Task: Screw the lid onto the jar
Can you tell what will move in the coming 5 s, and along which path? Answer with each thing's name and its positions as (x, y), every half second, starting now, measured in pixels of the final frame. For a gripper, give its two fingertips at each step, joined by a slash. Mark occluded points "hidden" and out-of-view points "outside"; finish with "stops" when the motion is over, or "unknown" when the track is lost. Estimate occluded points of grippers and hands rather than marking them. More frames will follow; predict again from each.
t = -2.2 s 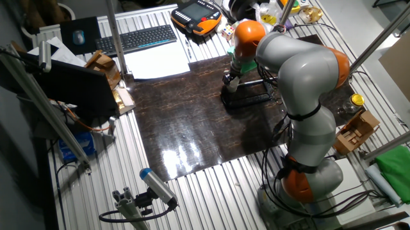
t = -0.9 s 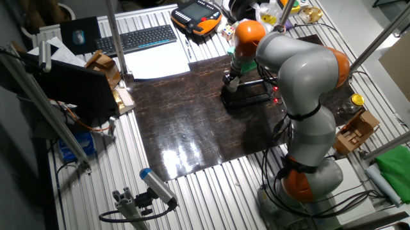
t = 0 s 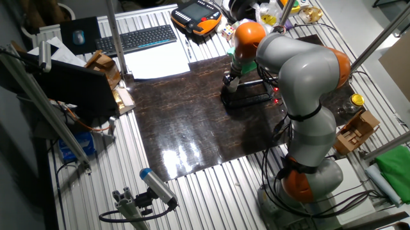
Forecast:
gripper: (226, 84)/(236, 79) (226, 84)/(236, 79) (226, 83)/(237, 79) (225, 83)/(237, 80) (225, 82)/(237, 81) (225, 82)/(238, 81) (224, 82)/(239, 80) (225, 78)/(240, 76) (229, 77)/(238, 75) (233, 76)/(235, 76) (233, 76)/(233, 76)

